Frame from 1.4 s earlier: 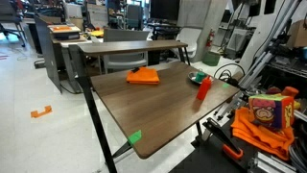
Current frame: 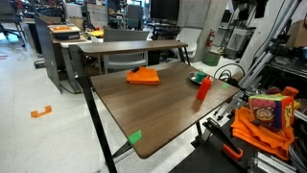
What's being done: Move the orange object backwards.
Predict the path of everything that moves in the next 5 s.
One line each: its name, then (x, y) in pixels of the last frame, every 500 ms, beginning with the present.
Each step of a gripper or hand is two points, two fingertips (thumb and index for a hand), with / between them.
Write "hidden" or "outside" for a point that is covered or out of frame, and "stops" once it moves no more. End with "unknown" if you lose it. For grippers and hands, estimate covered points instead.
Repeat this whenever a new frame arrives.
orange squeeze bottle: (204, 88) (204, 88) (204, 88) (204, 88) (204, 88) (204, 88) (204, 88) (204, 87) (203, 81) (191, 64) (184, 54)
human hand: outside outside outside outside outside outside outside outside outside (294, 75)/(286, 80) (281, 81)/(273, 86)
gripper: (259, 18)/(244, 20) (241, 35)/(225, 41) (240, 54)/(224, 63) (228, 65)/(213, 74) (212, 70)/(196, 79) (212, 74)/(196, 84) (214, 77)/(199, 87) (215, 83)/(204, 91) (210, 84)/(205, 89) (196, 66)/(189, 68) (188, 54)/(181, 54)

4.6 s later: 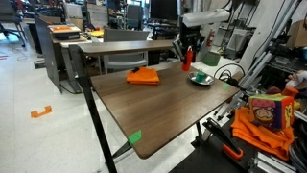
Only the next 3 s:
orange squeeze bottle: (188, 60) (183, 53) (184, 62) (179, 65) stops
human hand: (294, 75)/(286, 80) (278, 83)/(270, 87) (272, 87)/(265, 92) (270, 86)/(263, 90) outside outside outside
gripper: (193, 62)/(186, 63) (187, 54)/(180, 54) (188, 66)/(181, 65) (183, 66)/(177, 65) (182, 69)/(176, 68) (183, 67)/(174, 66) (181, 41)/(165, 37)

